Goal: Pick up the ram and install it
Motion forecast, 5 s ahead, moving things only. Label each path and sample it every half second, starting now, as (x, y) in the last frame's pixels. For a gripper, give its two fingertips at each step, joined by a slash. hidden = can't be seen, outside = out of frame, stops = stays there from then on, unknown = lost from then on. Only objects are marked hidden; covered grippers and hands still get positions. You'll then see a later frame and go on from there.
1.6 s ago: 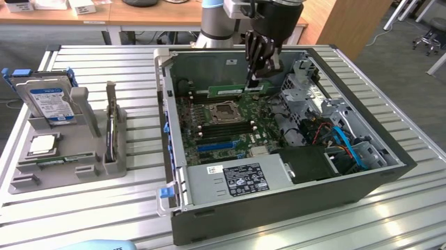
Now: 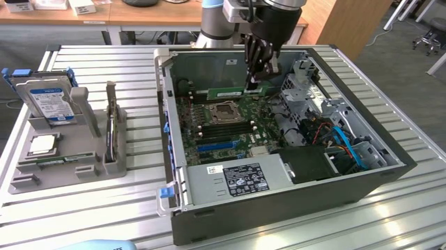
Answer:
green RAM stick: (237, 92) (237, 93) (237, 94) (236, 95) (236, 96) (235, 97) (235, 99) (235, 101) (235, 102) stops
gripper: (249, 87)/(250, 88) (249, 88)/(249, 89) (249, 89)/(249, 90) (249, 90)/(249, 91) (248, 91)/(248, 92) (248, 93)/(248, 93) (247, 95)/(248, 95) (247, 97)/(247, 97) (246, 98)/(247, 99) stops

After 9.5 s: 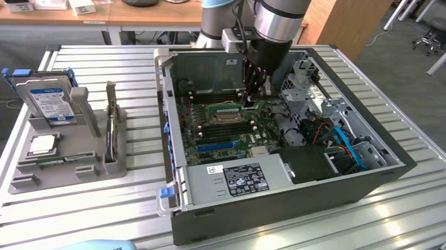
green RAM stick: (236, 109) (235, 111) (234, 112) (233, 114) (233, 116) (232, 119) (232, 121) stops
gripper: (247, 105)/(247, 105) (246, 106)/(246, 107) (246, 108)/(246, 109) (245, 111)/(245, 111) (245, 112)/(245, 112) (244, 114)/(245, 114) (244, 116)/(244, 116) stops

